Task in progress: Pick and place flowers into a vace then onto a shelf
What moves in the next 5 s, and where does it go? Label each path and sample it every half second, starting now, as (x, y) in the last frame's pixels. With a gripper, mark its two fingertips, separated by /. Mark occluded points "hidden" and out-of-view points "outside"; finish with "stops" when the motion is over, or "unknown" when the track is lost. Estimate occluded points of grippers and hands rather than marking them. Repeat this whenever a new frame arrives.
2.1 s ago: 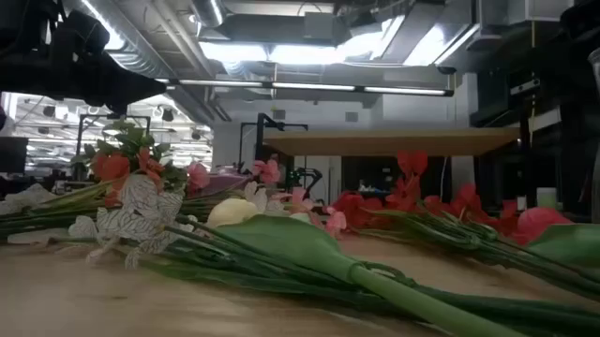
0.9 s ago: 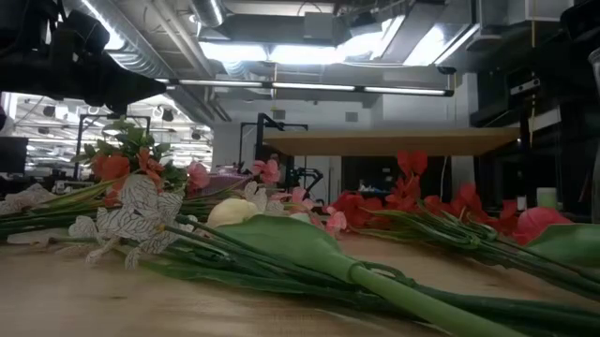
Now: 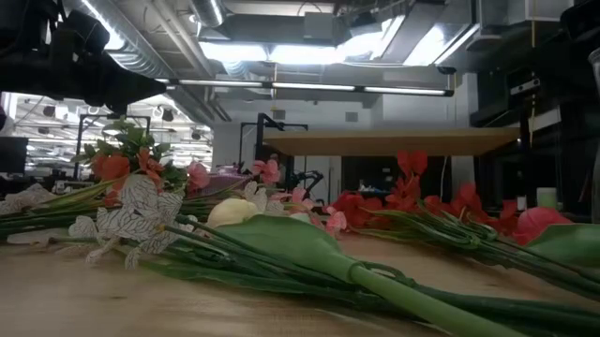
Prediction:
robot's left gripper: (166, 89)/(166, 89) (166, 89)/(166, 89) (166, 89)/(166, 89) (166, 89)/(166, 89) (166, 89)/(166, 89) (166, 89)/(166, 89) (166, 89)/(166, 89) (166, 86)/(166, 86) (167, 65)/(167, 65) (182, 62)/(182, 62) (209, 80)/(209, 80)
robot's right gripper: (532, 59)/(529, 60) (532, 59)/(529, 60) (532, 59)/(529, 60) (532, 59)/(529, 60) (532, 59)/(529, 60) (532, 59)/(529, 60) (532, 59)/(529, 60) (519, 60)/(517, 61) (496, 46)/(494, 47) (472, 38)/(472, 39) (443, 57)/(443, 57)

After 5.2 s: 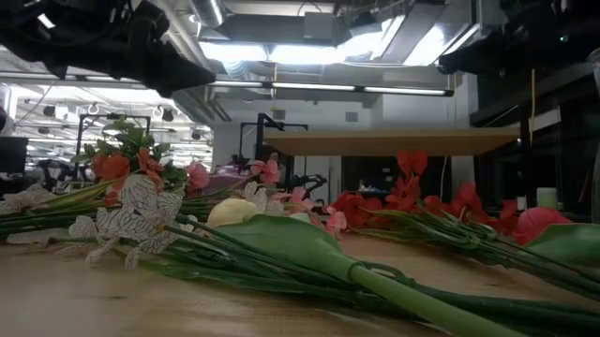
robot's left gripper: (217, 77)/(217, 77) (224, 79)/(224, 79) (215, 86)/(215, 86) (215, 77)/(215, 77) (198, 74)/(198, 74) (143, 93)/(143, 93) (137, 102)/(137, 98) (126, 126)/(128, 117) (121, 139)/(128, 129) (68, 208)/(70, 207) (75, 220)/(77, 223)
robot's right gripper: (439, 63)/(439, 63) (437, 58)/(437, 59) (437, 51)/(436, 52) (436, 49)/(436, 50) (437, 51)/(436, 51) (437, 53)/(436, 53) (437, 57)/(436, 57) stops

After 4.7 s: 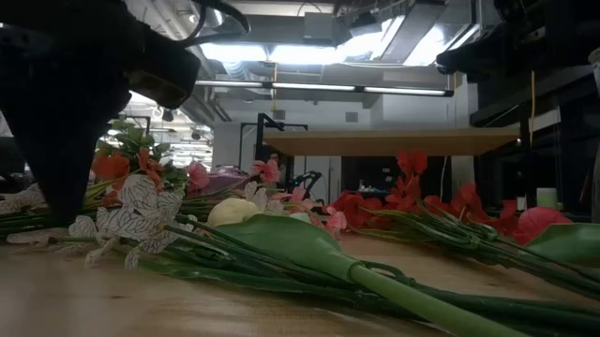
pink blossom flower bunch: (217, 199) (217, 199) (217, 200) (220, 179) (222, 158) (225, 137) (227, 92) (277, 58) (283, 49) (290, 41) (297, 26)
robot's left gripper: (67, 219)/(69, 220) (75, 221)/(77, 223) (74, 221)/(75, 222) (68, 222)/(68, 223) (72, 210)/(72, 210) (105, 129)/(105, 129) (144, 95)/(144, 95) (213, 77)/(213, 76) (266, 63)/(266, 62) (284, 61)/(284, 61) (295, 39)/(295, 39)
robot's right gripper: (438, 61)/(437, 62) (438, 61)/(437, 61) (438, 61)/(437, 61) (438, 61)/(437, 62) (438, 61)/(437, 61) (438, 63)/(437, 63) (438, 64)/(437, 64) (438, 64)/(437, 64) (440, 63)/(439, 64) (440, 83)/(440, 84) (423, 49)/(422, 49)

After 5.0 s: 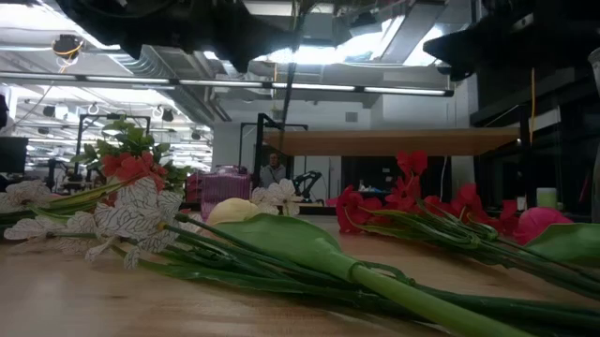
pink blossom flower bunch: (297, 26) (322, 26) (347, 33) (347, 29) (329, 21) (285, 24) (259, 29) (248, 32) (259, 50) (264, 62) (264, 73)
robot's left gripper: (295, 39)/(295, 39) (320, 52)/(320, 52) (344, 57)/(344, 57) (345, 51)/(345, 50) (327, 33)/(327, 33) (281, 37)/(281, 37) (245, 47)/(245, 47) (240, 57)/(240, 57) (243, 83)/(243, 83) (248, 98)/(248, 98) (243, 110)/(243, 110)
robot's right gripper: (423, 49)/(422, 49) (402, 55)/(400, 57) (386, 54)/(379, 62) (372, 55)/(366, 63) (372, 59)/(366, 67) (373, 62)/(367, 69) (372, 65)/(367, 70) (371, 72)/(370, 72) stops

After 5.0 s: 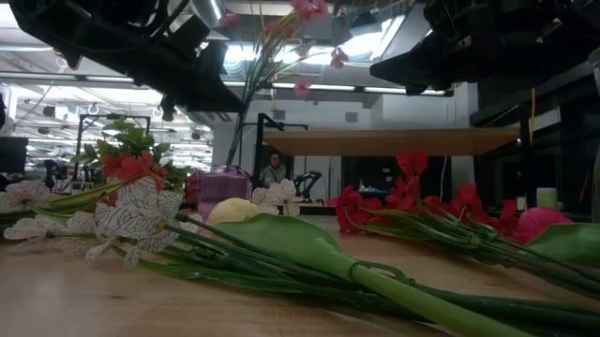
pink blossom flower bunch: (264, 73) (264, 78) (284, 77) (287, 76) (291, 75) stops
robot's left gripper: (243, 110)/(243, 110) (242, 112)/(243, 112) (237, 103)/(246, 102) (239, 86)/(248, 85) (236, 74)/(243, 69) (240, 72)/(241, 60) (240, 57)/(240, 51) (237, 52)/(235, 46) (233, 28)/(229, 20) stops
robot's right gripper: (371, 74)/(371, 74) (371, 74)/(371, 74) (371, 74)/(371, 74) (371, 75)/(371, 76) (371, 75)/(371, 76) (373, 83)/(372, 83) (384, 52)/(384, 53) outside (391, 22)/(391, 23) (425, 70)/(424, 71) (416, 52)/(403, 67)

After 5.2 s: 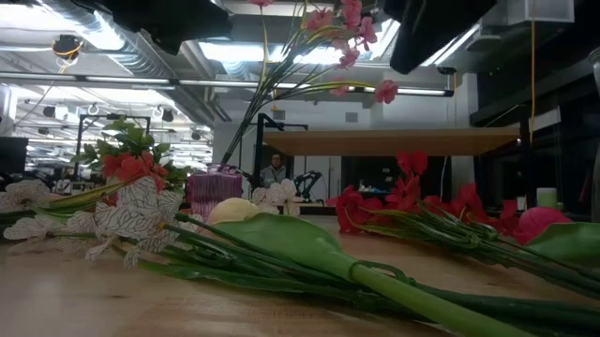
pale yellow tulip: (337, 262) (337, 262) (337, 262) (337, 262) (335, 261) (333, 270) (335, 276) (348, 259) (364, 121) (369, 45) (394, 2)
white veined flower bunch: (277, 264) (277, 264) (277, 264) (277, 264) (275, 264) (271, 267) (269, 268) (275, 261) (289, 250) stops
robot's right gripper: (428, 52)/(405, 78) (407, 98)/(381, 121) (399, 243)/(378, 237) (379, 268)/(360, 260) (323, 236)/(319, 240) (304, 284)/(305, 274) (300, 276)/(301, 273) (319, 254)/(319, 253) (326, 126)/(326, 126) (337, 57)/(337, 57) (373, 8)/(372, 8)

